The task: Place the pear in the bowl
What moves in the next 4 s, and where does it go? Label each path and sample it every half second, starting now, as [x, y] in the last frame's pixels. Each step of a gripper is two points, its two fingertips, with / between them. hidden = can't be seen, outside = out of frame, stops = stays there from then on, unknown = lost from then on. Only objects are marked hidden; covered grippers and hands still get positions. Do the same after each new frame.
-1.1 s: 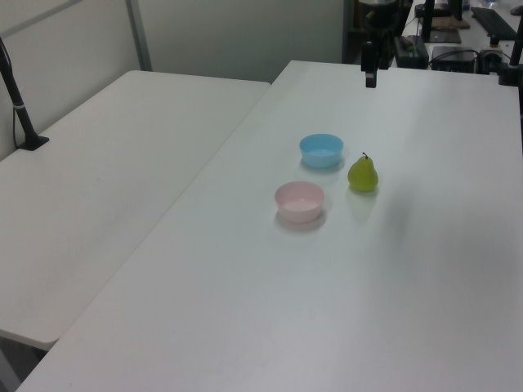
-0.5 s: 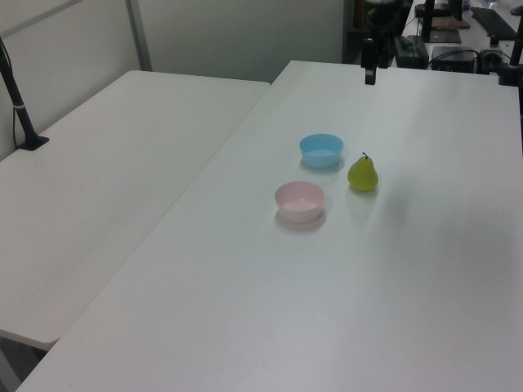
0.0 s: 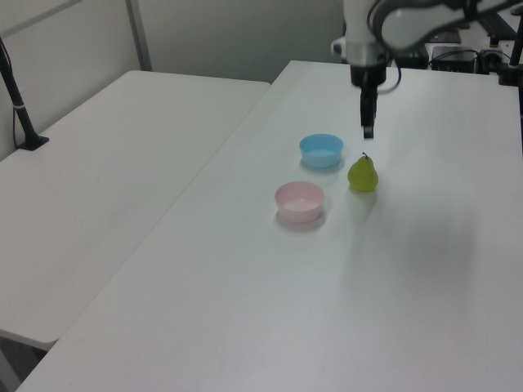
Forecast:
green pear: [363, 175] [363, 176] [364, 174] [363, 173] [359, 142] [328, 145] [303, 187] [299, 196] [307, 197]
gripper: [372, 118]/[369, 137] [363, 160]/[368, 182] [362, 165]/[367, 186] [362, 167]/[367, 185] [358, 136]/[362, 153] [330, 139]/[328, 155] [306, 180]/[300, 198] [305, 174]/[297, 196] [330, 128]/[321, 147]

